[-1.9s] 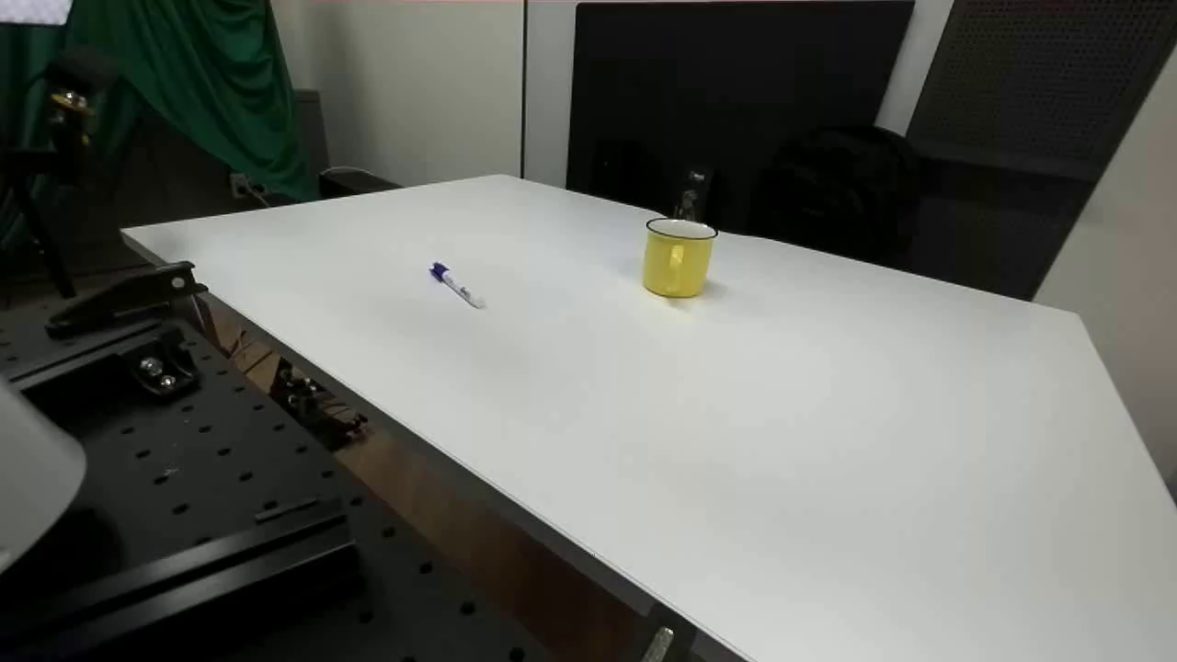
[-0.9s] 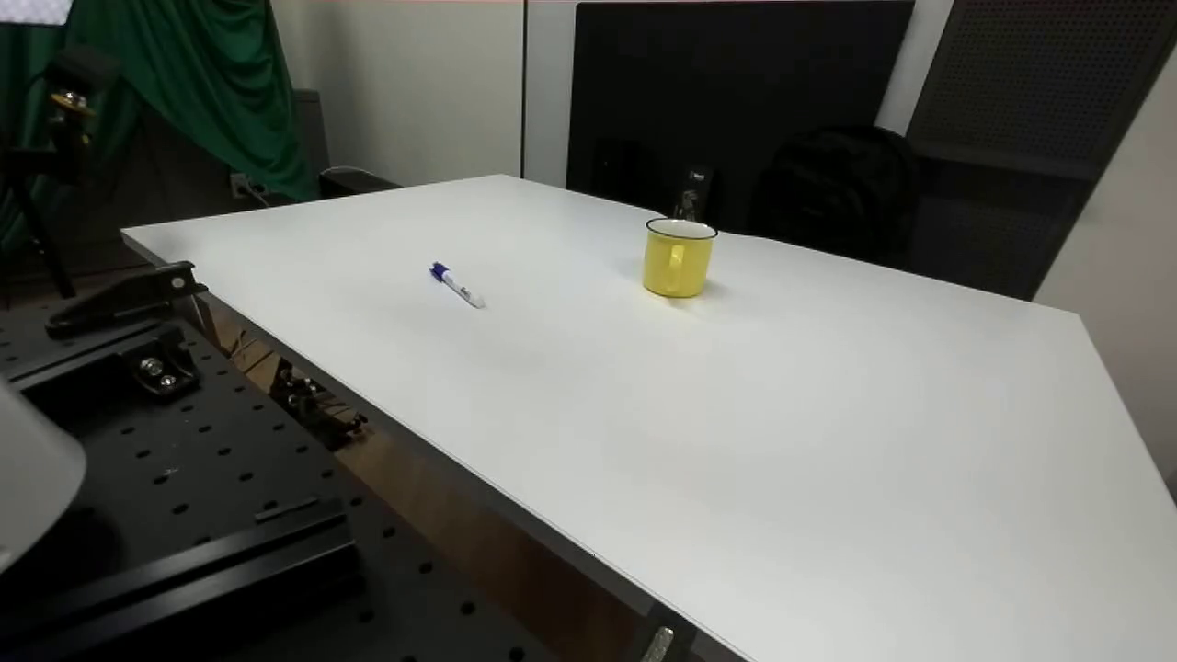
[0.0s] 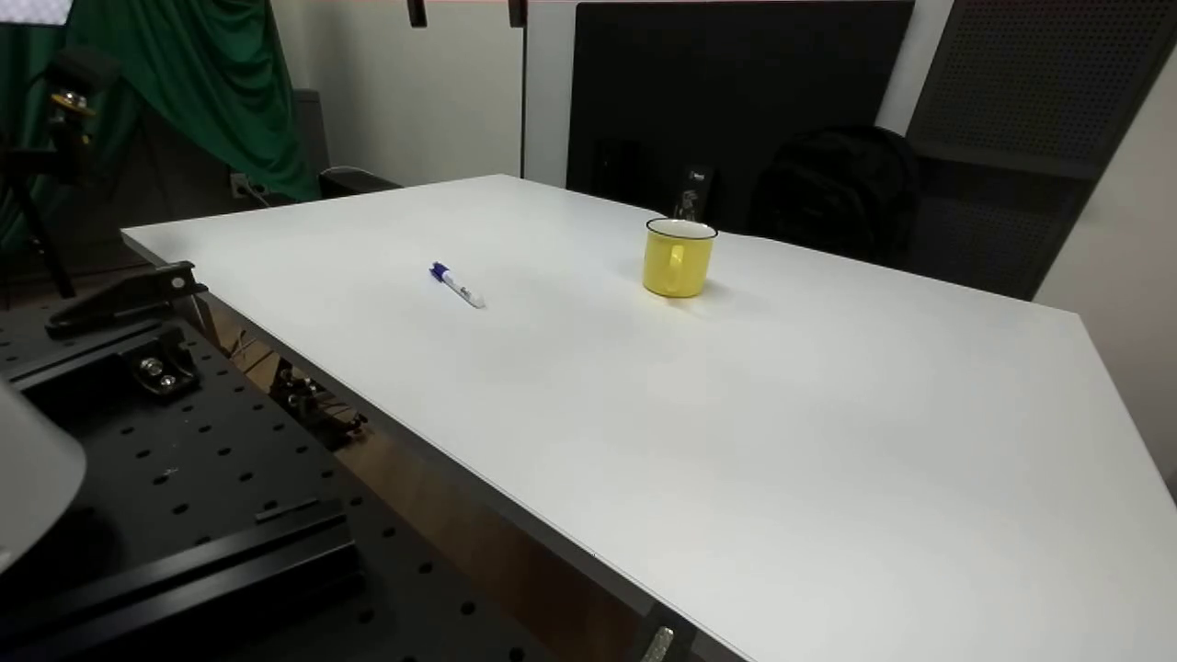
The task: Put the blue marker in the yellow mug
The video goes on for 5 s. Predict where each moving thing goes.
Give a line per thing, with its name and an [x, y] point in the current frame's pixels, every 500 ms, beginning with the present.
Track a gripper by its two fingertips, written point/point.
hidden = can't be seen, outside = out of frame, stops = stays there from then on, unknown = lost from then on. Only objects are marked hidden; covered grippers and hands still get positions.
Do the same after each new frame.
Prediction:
black robot gripper: [419, 26]/[517, 26] [421, 32]/[514, 32] [438, 50]/[528, 44] [461, 122]/[544, 111] [458, 186]/[534, 174] [456, 218]/[529, 206] [455, 251]/[524, 239] [453, 275]/[519, 263] [451, 285]/[513, 270] [462, 289]/[512, 278] [474, 294]/[512, 285]

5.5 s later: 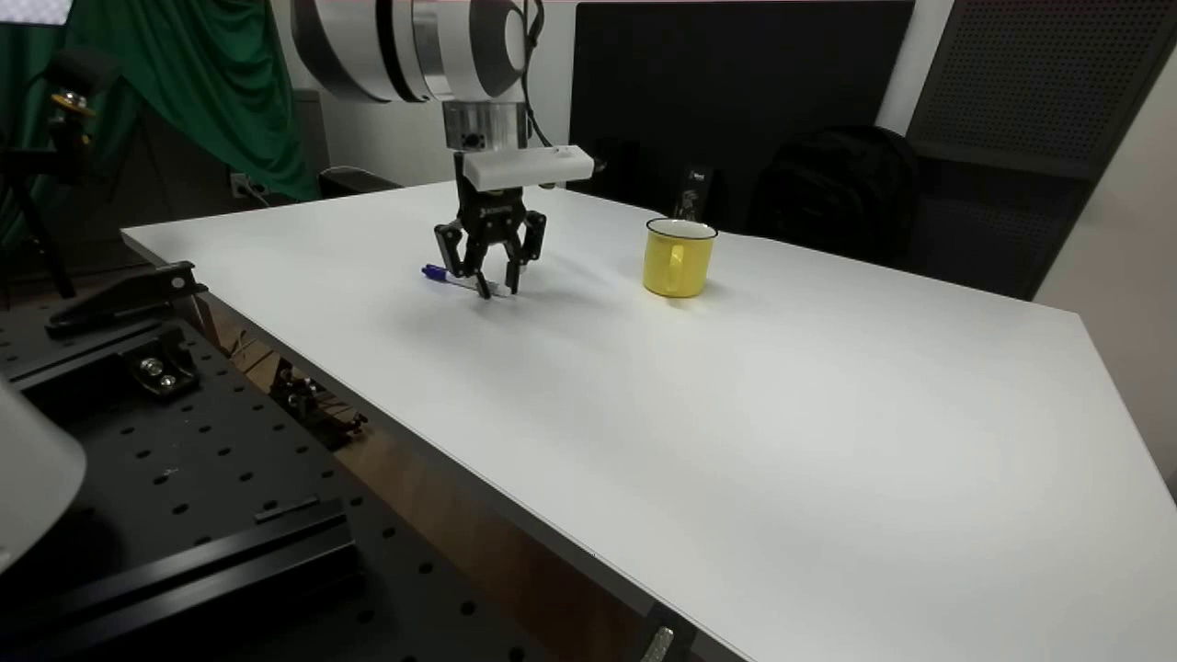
white marker with blue cap: [463, 281] [496, 278] [531, 268] [559, 222] [588, 184] [654, 136] [703, 112] [751, 90] [770, 85] stops
black robot gripper: [486, 298]/[511, 292] [508, 301]/[523, 298] [535, 290]/[551, 287] [571, 232]/[588, 229] [605, 178]/[622, 173] [676, 120]/[694, 112] [727, 95]/[745, 88] [776, 74]/[795, 66] [794, 70]/[814, 63] stops

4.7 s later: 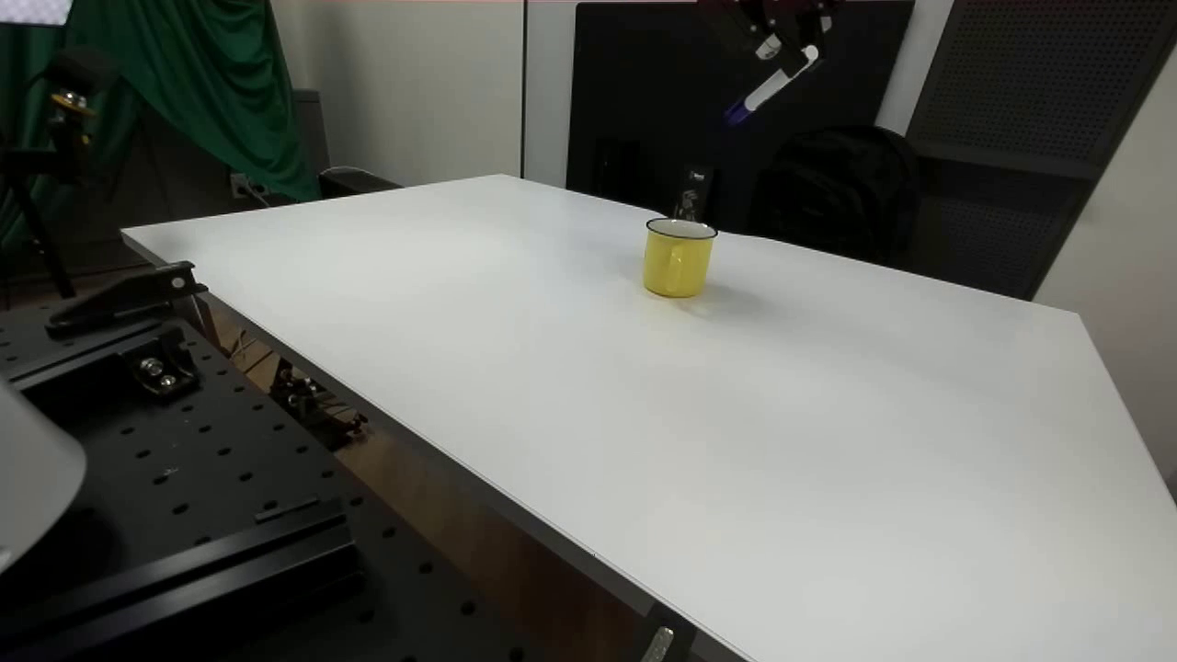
white marker with blue cap: [771, 86] [771, 91] [772, 95] [767, 103] [750, 121] [733, 154] [724, 172] [716, 190] [708, 207] [699, 226] [691, 245]
black robot gripper: [794, 72]/[815, 64] [796, 77]/[813, 68] [797, 81]/[812, 73] [792, 89]/[805, 80] [774, 103]/[785, 94] [760, 132]/[770, 123] [752, 149]/[761, 140] [744, 165]/[753, 156] [729, 170]/[744, 161] [696, 148]/[732, 135] [664, 125]/[720, 110]

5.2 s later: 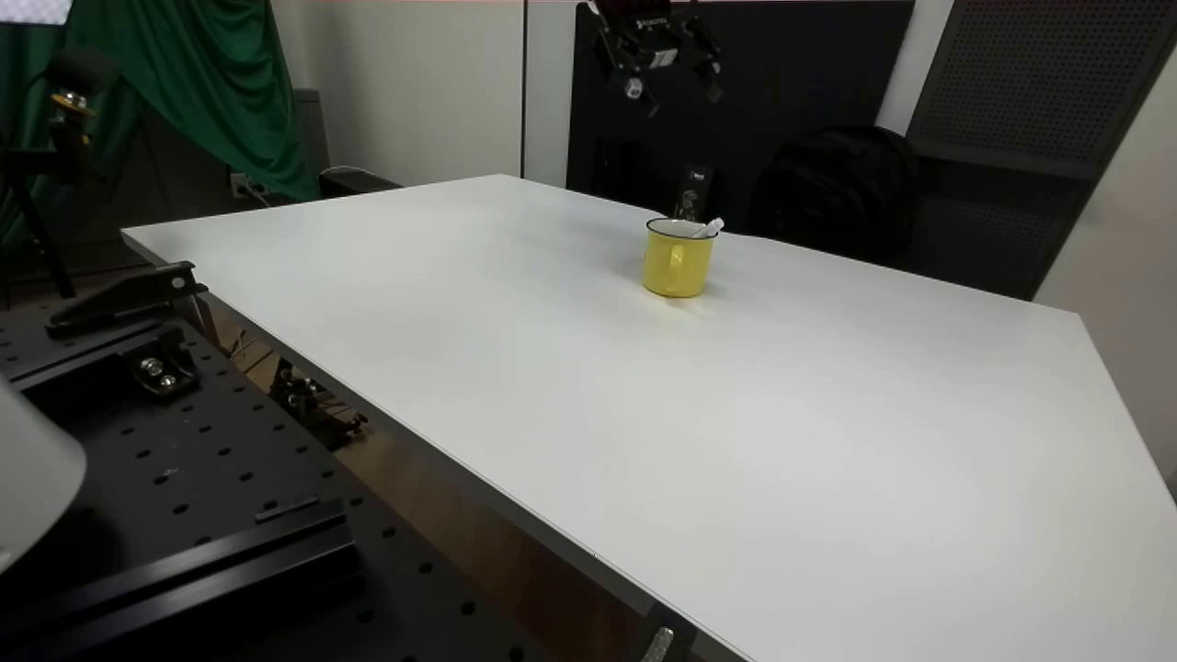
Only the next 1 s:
black robot gripper: [651, 116]/[715, 99] [600, 119]/[677, 115] [580, 118]/[656, 125]

